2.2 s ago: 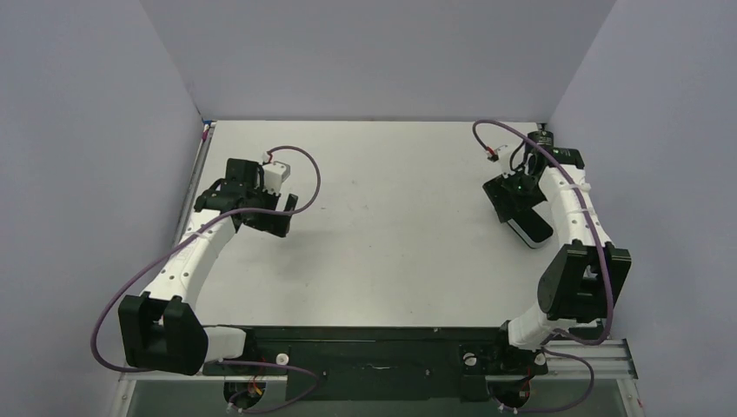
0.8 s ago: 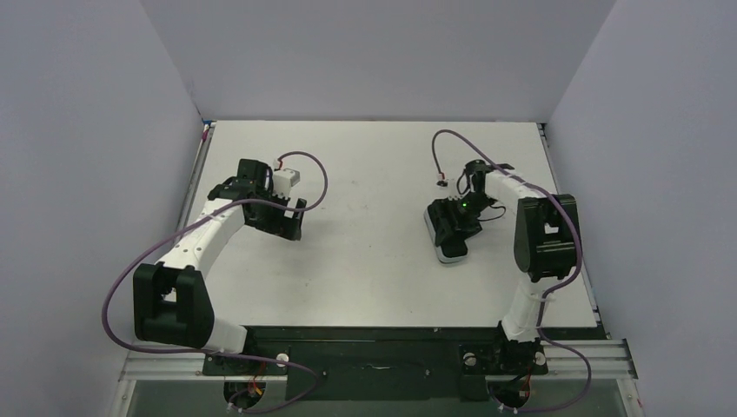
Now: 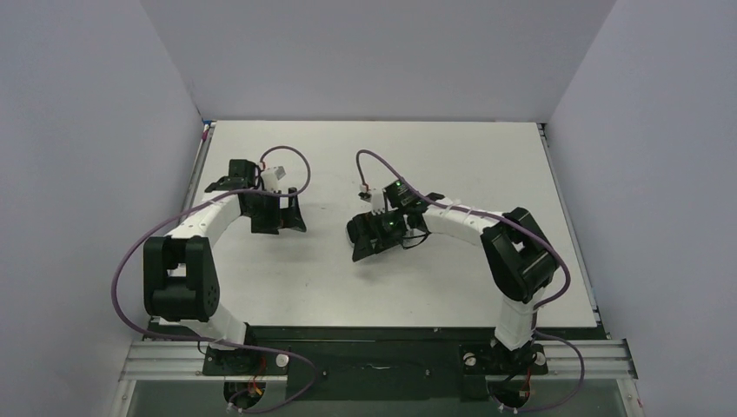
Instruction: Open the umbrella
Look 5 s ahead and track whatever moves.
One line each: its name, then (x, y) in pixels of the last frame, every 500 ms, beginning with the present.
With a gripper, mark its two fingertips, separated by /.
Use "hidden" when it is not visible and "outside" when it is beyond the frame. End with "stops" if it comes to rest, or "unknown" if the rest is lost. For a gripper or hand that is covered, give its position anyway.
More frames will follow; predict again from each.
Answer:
black umbrella case with grey trim: (371, 230) (373, 228) (374, 228) (374, 228) (373, 227) (373, 227) (378, 229) (380, 232) (384, 232) (388, 231) (394, 224)
robot's left gripper: (279, 231)/(305, 228) (276, 232)/(300, 226) (280, 238)/(304, 233) (303, 233)/(321, 248) (354, 256)/(360, 266) (359, 255)/(364, 262) (356, 248)/(362, 255) (360, 250)/(365, 258) (368, 253)/(368, 253) (377, 262)/(377, 262) (364, 257)/(374, 270)
robot's right gripper: (355, 257)/(375, 252) (358, 235)/(377, 219) (376, 244)/(393, 230) (375, 236)/(396, 231) (366, 234)/(380, 236) (368, 233)/(379, 236) (376, 237)/(387, 240) (379, 240)/(390, 242) (382, 240)/(393, 243) (386, 235)/(397, 241) (391, 226)/(401, 233)

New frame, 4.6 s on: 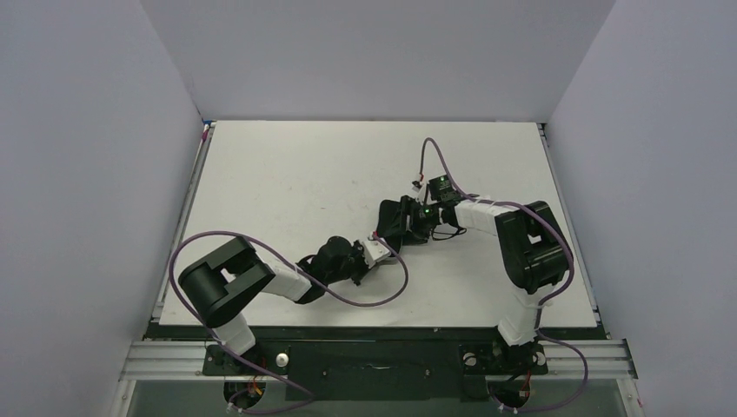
black umbrella case with grey trim: (389, 230) (396, 221) (397, 219) (397, 217) (399, 215) stops
robot's left gripper: (378, 263)/(378, 263) (358, 256)/(369, 269) (377, 256)/(383, 264) (382, 241)/(388, 247) (387, 240)/(387, 240) (398, 252)/(398, 252) (375, 238)/(379, 242) (375, 228)/(383, 236) (380, 227)/(383, 231) (386, 235)/(386, 235) (393, 244)/(393, 244)
robot's right gripper: (387, 235)/(397, 241) (393, 224)/(402, 232) (394, 223)/(404, 230) (395, 221)/(404, 229) stops

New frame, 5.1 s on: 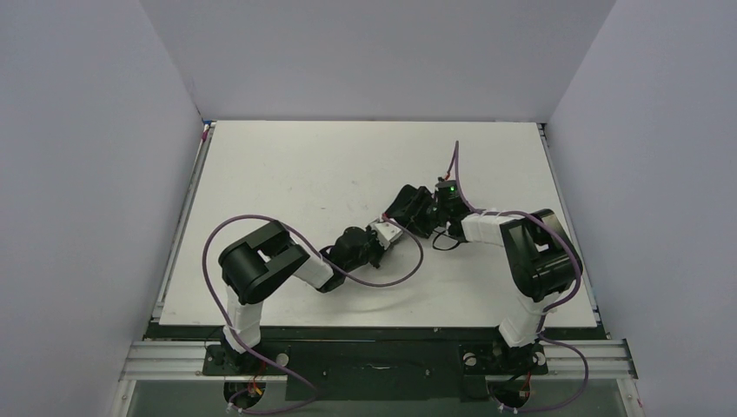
black umbrella case with grey trim: (402, 213) (397, 219) (403, 217) (405, 224) (410, 233) (413, 238) (411, 239) (410, 237) (409, 236) (402, 230) (398, 227)
robot's right gripper: (395, 216)/(404, 226) (416, 232)/(436, 237) (409, 205)/(417, 187) (406, 226)/(404, 210) (411, 231)/(412, 228) (413, 238)/(416, 234) (407, 239)/(412, 235) (404, 235)/(411, 232) (397, 235)/(411, 229) (385, 225)/(399, 220) (386, 223)/(397, 221)

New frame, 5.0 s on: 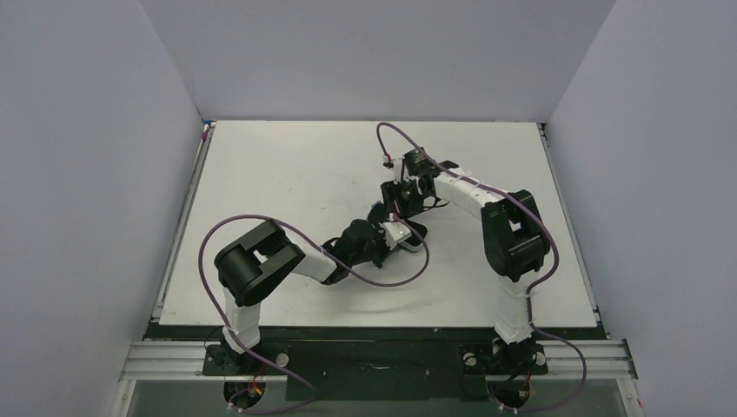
black umbrella case with grey trim: (398, 227) (403, 229) (408, 229) (409, 229) (409, 228) (409, 224) (416, 225) (430, 231) (435, 238) stops
robot's left gripper: (398, 247)/(398, 247) (407, 252)/(407, 252) (396, 249)/(396, 249) (396, 248)/(396, 248) (395, 261)/(395, 261) (408, 259)/(408, 259) (400, 253)/(400, 253) (391, 247)/(391, 247) (379, 243)/(387, 254) (361, 240)/(376, 251) (367, 246)/(378, 264)
robot's right gripper: (386, 223)/(397, 221) (393, 217)/(404, 218) (399, 231)/(421, 235) (403, 238)/(419, 241) (402, 236)/(417, 241) (397, 228)/(410, 236) (398, 222)/(420, 231) (440, 236)/(458, 228) (441, 248)/(457, 246) (422, 258)/(438, 254) (442, 221)/(447, 199)

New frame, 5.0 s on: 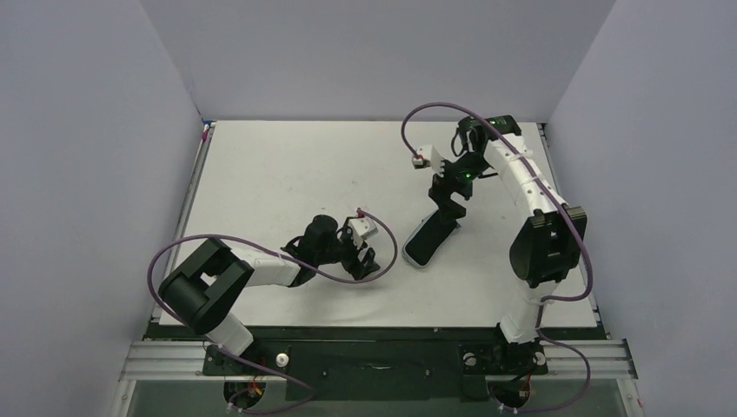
black umbrella case with grey trim: (431, 238) (431, 240) (432, 241) (433, 241) (434, 242) (432, 244) (430, 244) (428, 247) (429, 252) (430, 256) (430, 259)
robot's left gripper: (368, 246)/(379, 264) (378, 252)/(387, 277) (387, 248)/(394, 263) (397, 246)/(403, 259) (399, 251)/(399, 251) (399, 259)/(399, 259) (391, 253)/(395, 261) (391, 246)/(396, 256) (392, 245)/(396, 254) (387, 245)/(392, 256) (389, 255)/(394, 268)
robot's right gripper: (441, 221)/(445, 199) (433, 242)/(424, 223) (431, 245)/(428, 236) (429, 246)/(427, 237) (430, 247)/(429, 238) (425, 247)/(427, 238) (425, 247)/(426, 239) (423, 247)/(426, 240) (427, 249)/(429, 242) (424, 259)/(425, 252) (424, 259)/(426, 253)

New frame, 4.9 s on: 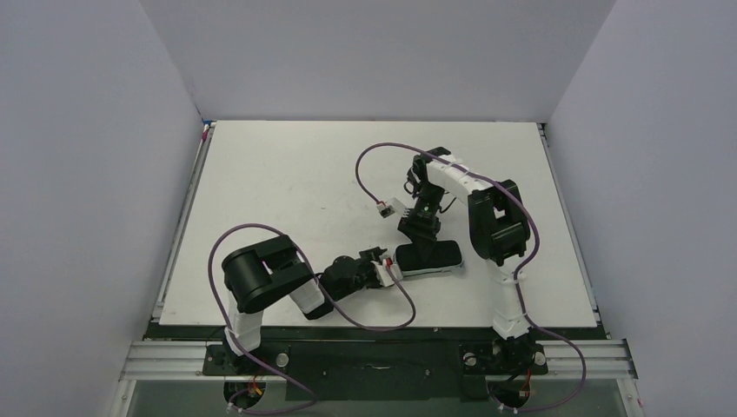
robot's left gripper: (387, 251)/(393, 264) (396, 255)/(399, 262) (395, 252)/(398, 258) (395, 256)/(398, 265) (398, 260)/(399, 264) (398, 264)/(398, 264) (394, 273)/(394, 273) (380, 262)/(383, 272) (395, 266)/(397, 275) (398, 271)/(398, 271) (399, 288)/(399, 288)

